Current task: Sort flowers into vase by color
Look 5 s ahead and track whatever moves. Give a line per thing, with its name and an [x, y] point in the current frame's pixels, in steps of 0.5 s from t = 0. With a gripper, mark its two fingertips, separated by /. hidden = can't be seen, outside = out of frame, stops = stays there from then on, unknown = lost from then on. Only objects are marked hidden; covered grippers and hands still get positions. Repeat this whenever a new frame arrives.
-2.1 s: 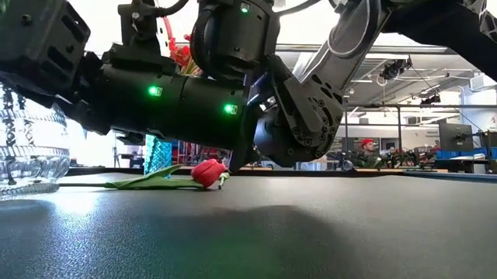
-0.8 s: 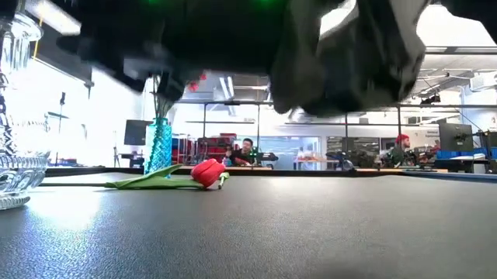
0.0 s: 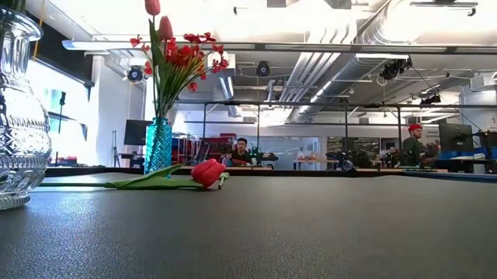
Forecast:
red tulip with green leaves: [151, 178] [151, 178] [151, 178] [151, 178] [151, 178] [151, 178] [151, 178] [151, 178] [152, 178] [154, 178] [156, 163]
left gripper: outside [161, 61]/[156, 59] [146, 92]/[142, 90] [130, 122]/[127, 121] [132, 122]/[129, 121] [134, 122]/[130, 120] [118, 139]/[112, 137] [94, 164]/[86, 161] [93, 175]/[82, 172] [93, 185]/[87, 182] [99, 172]/[95, 170]

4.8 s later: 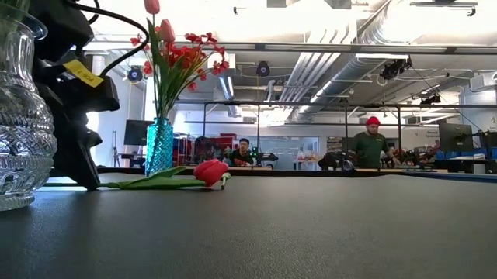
red tulip with green leaves: [155, 178] [153, 134] [124, 31] [107, 18] [90, 5] hidden hidden hidden hidden hidden [22, 13]
left gripper: [93, 190]/[90, 188] [108, 140]/[105, 137] [142, 26]/[139, 24] outside outside outside outside outside outside outside outside

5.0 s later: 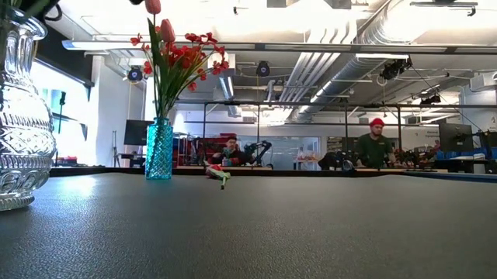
left gripper: outside outside outside outside outside outside [132, 3]/[129, 2] [134, 12]/[130, 5] [130, 22]/[123, 3] [108, 43]/[99, 22] [58, 82]/[48, 75]
right gripper: outside outside outside outside outside outside outside outside outside [271, 94]/[292, 107] [224, 151]/[245, 155]

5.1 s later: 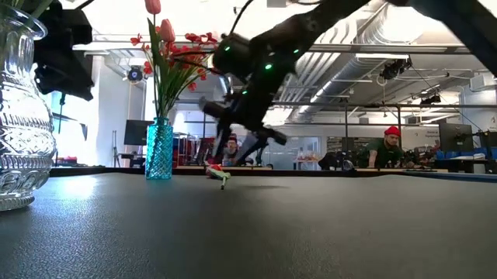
red tulip with green leaves: [218, 175] [223, 176] [223, 166] [205, 114] [194, 84] hidden hidden hidden hidden hidden hidden
left gripper: [48, 90]/[38, 85] [46, 92]/[37, 86] [52, 90]/[44, 81] [85, 72]/[79, 53] [105, 62]/[100, 36] outside outside outside outside outside outside
right gripper: [214, 163]/[235, 165] [227, 170]/[238, 172] [235, 165]/[239, 166] [225, 110]/[230, 110] [220, 76]/[224, 77] outside outside outside outside outside outside

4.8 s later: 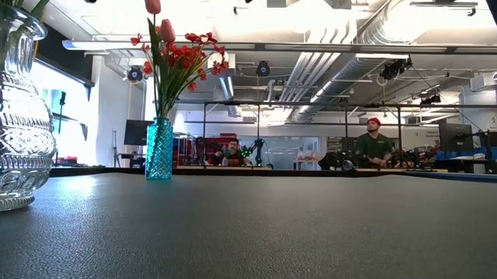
red tulip with green leaves: hidden hidden hidden hidden hidden [23, 9] [21, 11] [18, 15] [16, 19] stops

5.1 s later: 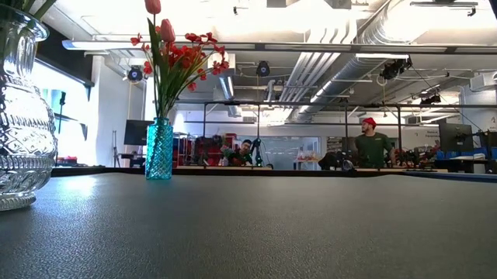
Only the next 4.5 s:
left gripper: outside outside outside outside [100, 12]/[98, 9] [104, 17]/[102, 13] [104, 22]/[102, 18] [107, 38]/[104, 35] [107, 58]/[104, 54] [114, 59]/[111, 55]
right gripper: outside outside outside outside [341, 2]/[343, 0] [356, 1]/[359, 0] [378, 6]/[380, 5] [381, 26]/[383, 23] [383, 34]/[386, 30] [385, 40]/[387, 35]

